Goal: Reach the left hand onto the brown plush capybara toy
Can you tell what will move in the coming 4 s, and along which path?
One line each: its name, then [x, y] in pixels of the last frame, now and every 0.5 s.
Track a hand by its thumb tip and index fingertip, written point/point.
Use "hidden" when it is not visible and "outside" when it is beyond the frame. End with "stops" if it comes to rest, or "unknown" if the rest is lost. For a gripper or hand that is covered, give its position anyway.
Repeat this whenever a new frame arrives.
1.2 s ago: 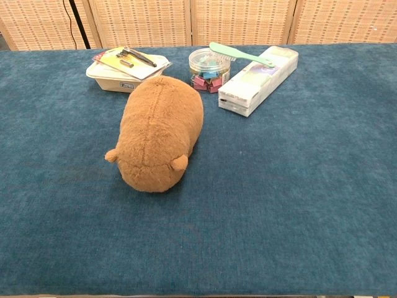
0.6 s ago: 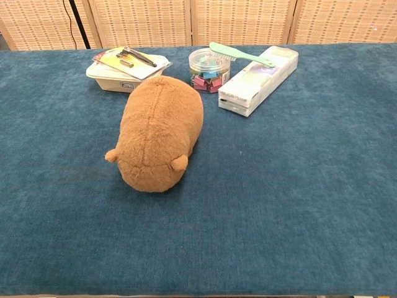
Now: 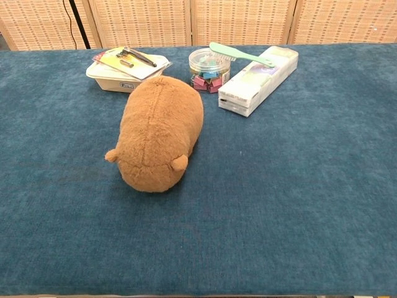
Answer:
five-fingered robot hand: outside [39, 26]/[38, 1] [174, 64]/[173, 16] [213, 95]/[202, 53] [219, 107]/[206, 66] [220, 116]/[208, 74] [222, 121]/[210, 81] [222, 118]/[209, 78] [213, 72]/[200, 32]

